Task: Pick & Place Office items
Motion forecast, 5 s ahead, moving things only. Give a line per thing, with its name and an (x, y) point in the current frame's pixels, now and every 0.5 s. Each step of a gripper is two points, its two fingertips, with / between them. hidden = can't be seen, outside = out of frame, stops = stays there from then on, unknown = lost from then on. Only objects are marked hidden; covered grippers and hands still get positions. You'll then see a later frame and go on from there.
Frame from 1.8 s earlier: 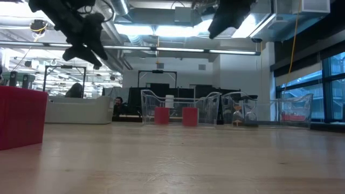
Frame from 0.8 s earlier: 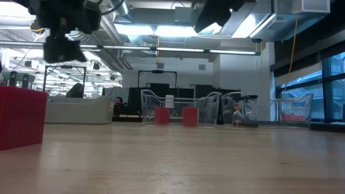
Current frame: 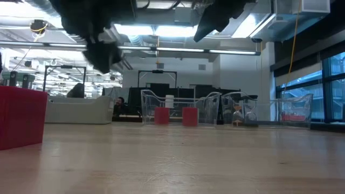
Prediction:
red box: (17, 117) (17, 117) (17, 117) (19, 117) (25, 117) (41, 111) (92, 83) (143, 54) (158, 86) (155, 102) (156, 106)
robot's left gripper: (104, 70)/(85, 37) (93, 60)/(40, 57) (57, 63)/outside (55, 91)/outside (58, 96)/(4, 101) (58, 101)/(30, 102) (117, 74)/(105, 77) (147, 53)/(145, 53) (158, 89)/(158, 89) (157, 99)/(157, 100) (157, 98)/(157, 100)
robot's right gripper: (200, 33)/(196, 41) (203, 36)/(199, 43) (201, 35)/(199, 44) (200, 35)/(199, 44) (201, 35)/(198, 44) (201, 35)/(198, 44) (203, 37)/(202, 46) (210, 42)/(209, 51) (209, 43)/(208, 51) (206, 47)/(206, 53) (206, 48)/(205, 54)

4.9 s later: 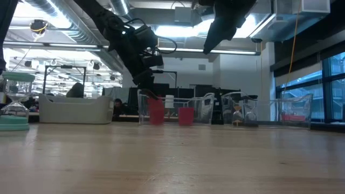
red box: (155, 105) (157, 110) (158, 116) stops
green hourglass: (16, 101) (16, 101) (16, 101) (16, 101) (16, 101) (16, 101) (16, 101) (16, 101) (68, 60) (129, 11) hidden
robot's left gripper: (157, 98)/(157, 100) (157, 83)/(158, 84) (114, 55)/(113, 48) (70, 59)/(68, 46) (36, 63)/(18, 54) (23, 76)/outside (32, 81)/(6, 76) (32, 80)/(13, 77) (62, 56)/(52, 52) outside outside
robot's right gripper: (206, 48)/(205, 54) (206, 48)/(205, 54) (206, 48)/(205, 54) (198, 40)/(197, 48) (195, 37)/(195, 46) (195, 37)/(195, 46) (195, 37)/(195, 45) (195, 37)/(195, 46) (194, 37)/(195, 46) (170, 3)/(173, 21) outside

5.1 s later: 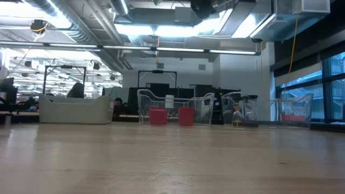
green hourglass: hidden hidden hidden (139, 117) (136, 125) (134, 130) (134, 130) (135, 131) (146, 93) (196, 43) (273, 63)
robot's right gripper: outside outside outside outside outside/(178, 5) (201, 21)/(165, 55) (185, 143)/(150, 136) (185, 159)/(153, 144) (174, 131)/(156, 124) (218, 47)/(215, 50) (277, 64)/(284, 61)

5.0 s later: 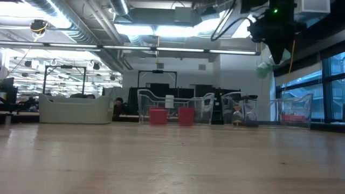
green hourglass: (273, 63) (278, 83) (274, 100) (269, 107) (266, 108) (267, 110) stops
robot's left gripper: outside outside (115, 1)/outside (114, 3)/(112, 1) (113, 4)/(112, 1) (113, 4)/(111, 2) (113, 4)/(112, 2) (112, 5)/(111, 0) (101, 13)/outside outside outside
robot's right gripper: (277, 64)/(284, 61) (281, 81)/(289, 77) (278, 100)/(284, 98) (272, 103)/(280, 102) (266, 104)/(273, 104) (264, 106)/(271, 105) (261, 102)/(269, 101) (251, 72)/(261, 74) (215, 29)/(219, 40) (210, 23)/(216, 35) (215, 19)/(222, 34)

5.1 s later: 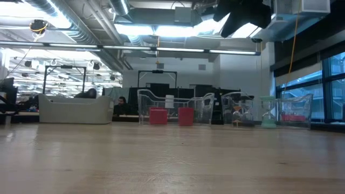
black hourglass with red sand: hidden hidden hidden hidden hidden (110, 34) (143, 33) (153, 28) hidden hidden hidden
robot's left gripper: outside outside outside outside (1, 7)/outside (112, 22)/(100, 16) (139, 23)/(134, 15) (145, 10)/(146, 3) outside outside outside
robot's right gripper: (216, 20)/(223, 36) (218, 22)/(225, 38) (217, 21)/(224, 37) (216, 22)/(224, 37) (216, 21)/(224, 38) (209, 27)/(217, 35) (203, 39)/(211, 44) (184, 24)/(188, 24) outside/(186, 3) outside outside

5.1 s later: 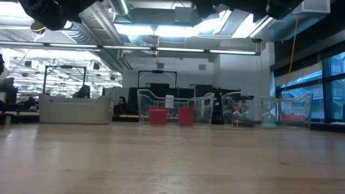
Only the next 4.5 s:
robot's right gripper: outside outside outside outside outside outside outside outside outside (186, 11)/(188, 20)

